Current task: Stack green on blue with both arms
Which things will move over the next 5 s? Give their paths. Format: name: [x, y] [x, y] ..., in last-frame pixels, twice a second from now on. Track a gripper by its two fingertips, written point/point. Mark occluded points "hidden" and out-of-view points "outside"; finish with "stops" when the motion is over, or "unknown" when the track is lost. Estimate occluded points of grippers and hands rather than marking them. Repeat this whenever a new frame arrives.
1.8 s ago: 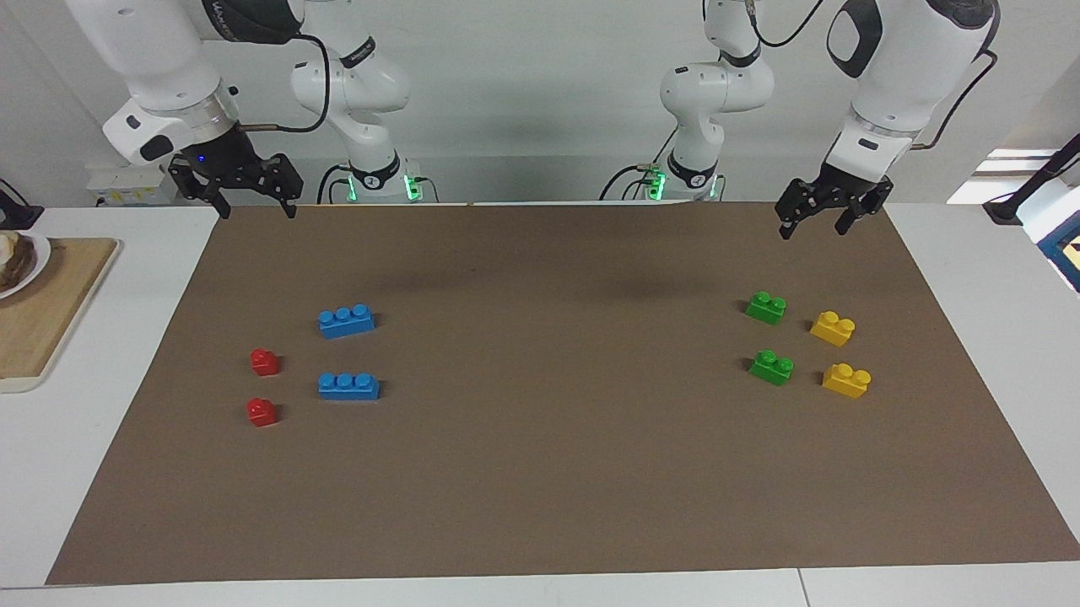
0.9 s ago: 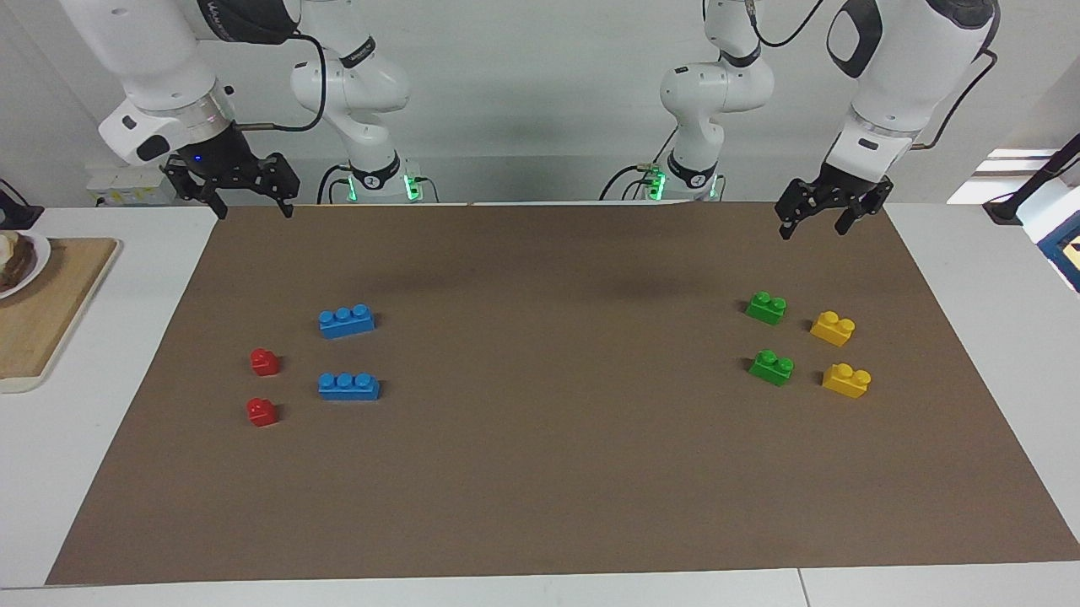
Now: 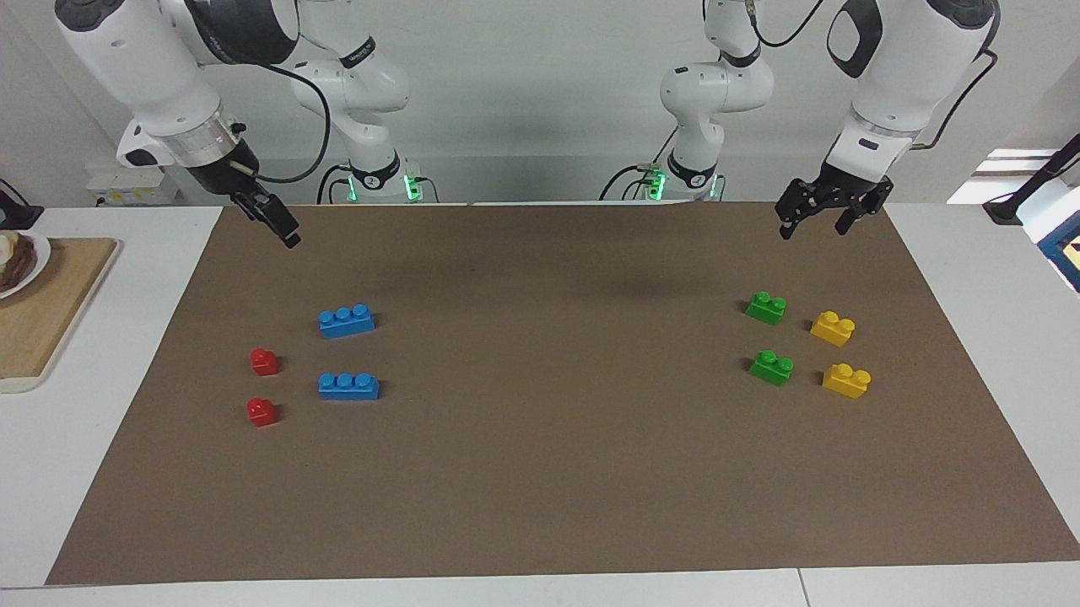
robot's left gripper: [788, 235]/[839, 230] [793, 249]/[835, 233] [784, 278]/[809, 252] [780, 328]/[790, 295] [772, 352]/[782, 319] [773, 363]/[782, 329] [776, 374]/[783, 340] [774, 381]/[781, 347] [776, 385]/[781, 353] [774, 382]/[778, 363] [775, 381]/[777, 368]
robot's right gripper: [263, 219]/[293, 248] [280, 252]/[289, 287] [284, 299]/[284, 339] [298, 336]/[289, 378] [306, 344]/[296, 389] [319, 355]/[312, 399] [328, 367]/[322, 410] [330, 372]/[325, 415] [334, 378]/[328, 421] [333, 387]/[330, 416] [334, 393]/[333, 409]

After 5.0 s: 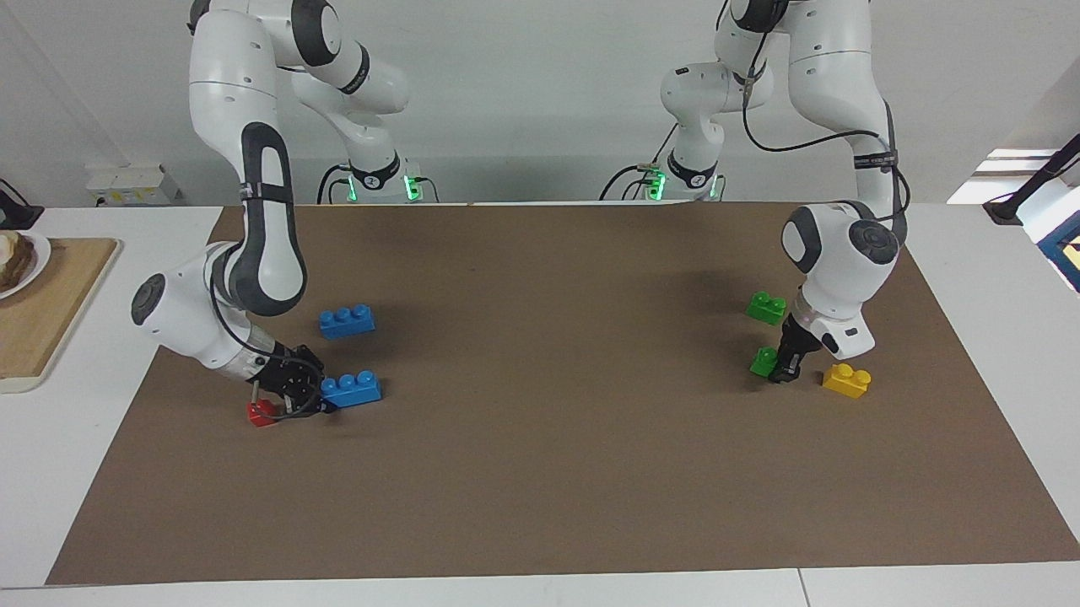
long blue brick: [351, 390] [381, 391] [446, 379] [511, 371] [532, 371] [537, 367] stops
green brick: [771, 364] [761, 358] [735, 350] [677, 335] [630, 323] [588, 312] [557, 316] [552, 333] [551, 346] stops
robot's left gripper: [775, 381]/[778, 368] [771, 380]/[773, 366] [745, 365]/[742, 349] [696, 353]/[692, 337] [630, 335]/[625, 320] [588, 324]/[584, 310] [562, 336]/[558, 323] [561, 351]/[557, 338] [564, 361]/[560, 348] stops
robot's right gripper: [333, 393]/[333, 409] [350, 396]/[349, 412] [424, 384]/[423, 402] [506, 366]/[505, 383] [511, 369]/[509, 385] [522, 363]/[521, 378] stops

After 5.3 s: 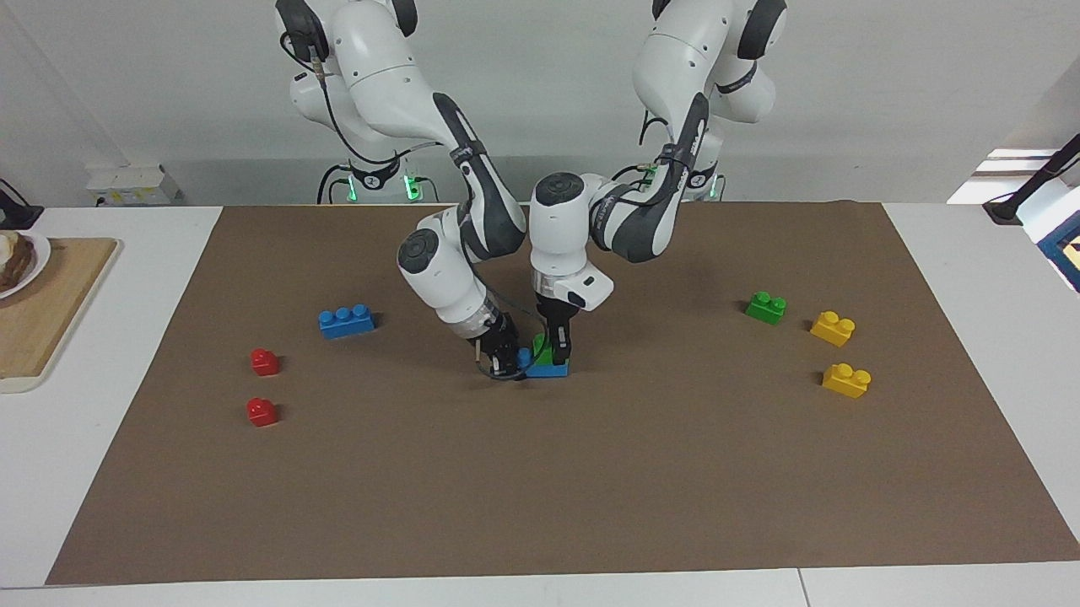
robot's left gripper: [558, 365]/[556, 352] [565, 369]/[559, 342] [594, 344]/[584, 310] [629, 334]/[622, 298] [689, 348]/[689, 309] [762, 357]/[774, 318] [808, 327]/[843, 302] [812, 282]/[861, 271] [809, 252]/[863, 244] [795, 237]/[846, 232] [798, 231]/[849, 226]
robot's right gripper: [521, 363]/[521, 378] [521, 363]/[520, 379] [505, 355]/[502, 394] [437, 354]/[434, 397] [356, 349]/[372, 381] [309, 312]/[348, 324] [280, 255]/[337, 250] [260, 230]/[321, 225] [248, 232]/[310, 228] [247, 232]/[308, 231] [244, 237]/[306, 237]

